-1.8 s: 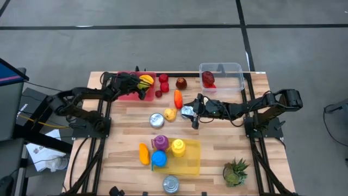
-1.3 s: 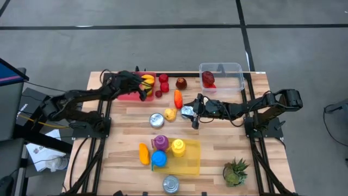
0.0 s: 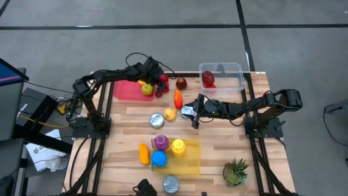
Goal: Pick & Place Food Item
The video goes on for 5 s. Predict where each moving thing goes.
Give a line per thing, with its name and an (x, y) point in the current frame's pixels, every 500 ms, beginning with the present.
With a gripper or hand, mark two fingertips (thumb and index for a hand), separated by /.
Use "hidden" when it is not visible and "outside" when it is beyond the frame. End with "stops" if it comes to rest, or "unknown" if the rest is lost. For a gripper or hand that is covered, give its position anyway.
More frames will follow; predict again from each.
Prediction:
bright red apple: (165, 87) (165, 88) (166, 88) (167, 89) (166, 81) (151, 79) (136, 84) (136, 87) stops
robot's left gripper: (162, 83)/(167, 88) (161, 84)/(167, 90) (163, 86)/(167, 92) (164, 88)/(166, 92) (163, 79)/(165, 83) (147, 80)/(150, 83) (133, 83)/(136, 85) (134, 86)/(140, 90) (142, 81)/(148, 88) (159, 78)/(162, 87) (163, 72)/(165, 82)
robot's right gripper: (183, 114)/(185, 106) (183, 114)/(185, 106) (183, 114)/(185, 106) (183, 114)/(185, 106) (183, 114)/(185, 106) (183, 114)/(185, 106) (183, 114)/(185, 106) (183, 114)/(185, 106) (183, 114)/(185, 106) (183, 114)/(185, 106) (183, 94)/(187, 86)

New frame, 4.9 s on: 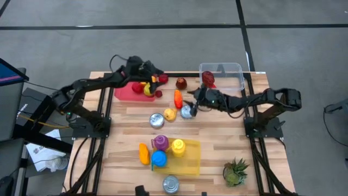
brownish red pomegranate: (181, 83) (181, 83) (181, 83) (181, 83) (181, 83) (181, 83) (177, 82) (161, 76) (142, 60) (140, 56) (160, 61)
hand on the right: outside outside outside (191, 195)/(197, 188) (197, 191)/(201, 182) (195, 190)/(198, 181) (193, 193)/(195, 186) outside outside outside outside
robot's left gripper: (164, 73)/(166, 83) (151, 83)/(152, 92) (145, 90)/(146, 99) stops
robot's right gripper: (183, 99)/(187, 92) (181, 84)/(184, 78) (175, 86)/(178, 78) (173, 81)/(176, 72) (179, 83)/(182, 76) (179, 86)/(182, 79) (178, 86)/(180, 81) (159, 81)/(160, 76) (139, 66)/(139, 59) (142, 56)/(143, 47) (158, 67)/(159, 60)

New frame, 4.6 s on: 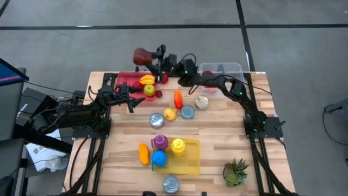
green pear: (149, 90) (149, 90) (149, 90) (149, 90) (149, 90) (149, 89) (151, 88) (153, 83) (159, 81) (166, 83) (167, 84)
brownish red pomegranate: (142, 57) (165, 63) (194, 69) (213, 77) (219, 80) (220, 83) (221, 84) hidden hidden hidden (225, 89)
robot's left gripper: (143, 90)/(145, 98) (143, 90)/(146, 98) (143, 89)/(146, 96) (146, 85)/(149, 92) (148, 83)/(152, 91) (146, 85)/(150, 94) (147, 87)/(151, 95) (148, 81)/(152, 89) (157, 78)/(160, 86) (167, 82)/(168, 90) (167, 81)/(168, 90)
robot's right gripper: (145, 60)/(146, 52) (163, 67)/(164, 60) (193, 71)/(198, 66) (212, 77)/(218, 74) (215, 82)/(224, 75) (214, 84)/(223, 76) (214, 84)/(223, 75) (212, 84)/(221, 76) (190, 87)/(193, 76) (176, 85)/(176, 77) (167, 88)/(166, 80)

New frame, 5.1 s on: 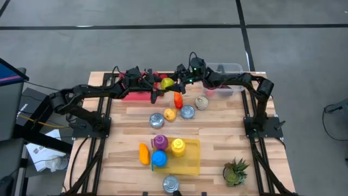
green pear: (167, 84) (167, 85) (172, 85) (195, 79) (217, 75) (222, 79) (219, 83) stops
bright red apple: hidden hidden hidden hidden (139, 85) (139, 84) (139, 83) (139, 83) (140, 84) (140, 79) (154, 80)
robot's left gripper: (167, 82)/(169, 91) (164, 83)/(166, 93) (149, 80)/(153, 92) (149, 81)/(153, 92) (141, 77)/(147, 86) (136, 76)/(143, 84) (135, 77)/(142, 85) (134, 79)/(142, 86) (136, 85)/(143, 91) (138, 79)/(143, 84) (154, 78)/(157, 85)
robot's right gripper: (165, 87)/(165, 80) (164, 90)/(164, 84) (167, 89)/(167, 82) (196, 85)/(200, 76) (216, 78)/(223, 70) (218, 86)/(223, 79) (215, 85)/(221, 77) (211, 84)/(218, 74) (209, 87)/(215, 76) (208, 85)/(214, 75) (192, 87)/(196, 76)

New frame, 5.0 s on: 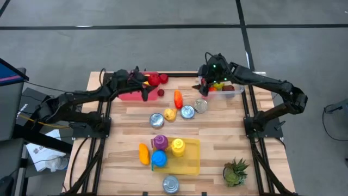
bright red apple: (154, 80) (157, 87) (163, 89) (169, 90) (181, 87) (192, 85) (204, 83) (219, 85) (222, 87) (221, 89) (221, 90)
hand on the left: outside outside outside outside outside outside outside (122, 193)/(116, 186) (121, 191)/(118, 182) (121, 189)/(120, 178) outside
robot's left gripper: (154, 78)/(157, 85) (160, 85)/(161, 93) (165, 88)/(165, 96) (169, 88)/(170, 97) (169, 89)/(169, 98) (155, 85)/(158, 96) (149, 78)/(154, 86) (146, 74)/(150, 82) (144, 67)/(147, 76) (146, 70)/(147, 80) (148, 73)/(149, 80)
robot's right gripper: (192, 87)/(196, 76) (175, 93)/(175, 80) (167, 95)/(166, 82) (165, 96)/(164, 85) (165, 97)/(164, 89) (173, 95)/(174, 87) (205, 86)/(209, 78) (219, 86)/(223, 80) (216, 94)/(221, 84) stops

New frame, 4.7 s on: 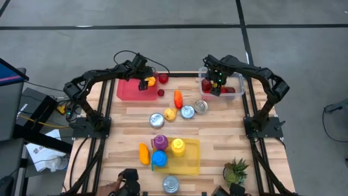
yellow star fruit: (148, 81) (151, 78) (154, 75) (156, 71) (161, 71) (162, 72) (162, 73) (165, 73) (169, 75) (190, 76) (213, 81)
robot's left gripper: (147, 72)/(148, 81) (148, 76)/(149, 82) (148, 78)/(148, 79) (155, 71)/(155, 72) (161, 70)/(161, 70) (159, 71)/(159, 72) (161, 72)/(161, 73) (163, 73)/(163, 73) (160, 73)/(161, 77) (151, 74)/(153, 80) (153, 77)/(155, 82)
robot's right gripper: (215, 93)/(219, 83) (215, 93)/(219, 84) (215, 93)/(219, 84) (213, 91)/(217, 82) (192, 77)/(195, 67) (172, 79)/(174, 68) (168, 79)/(170, 68) (167, 77)/(169, 70) (170, 76)/(170, 76) (197, 75)/(197, 75) (218, 80)/(218, 80)

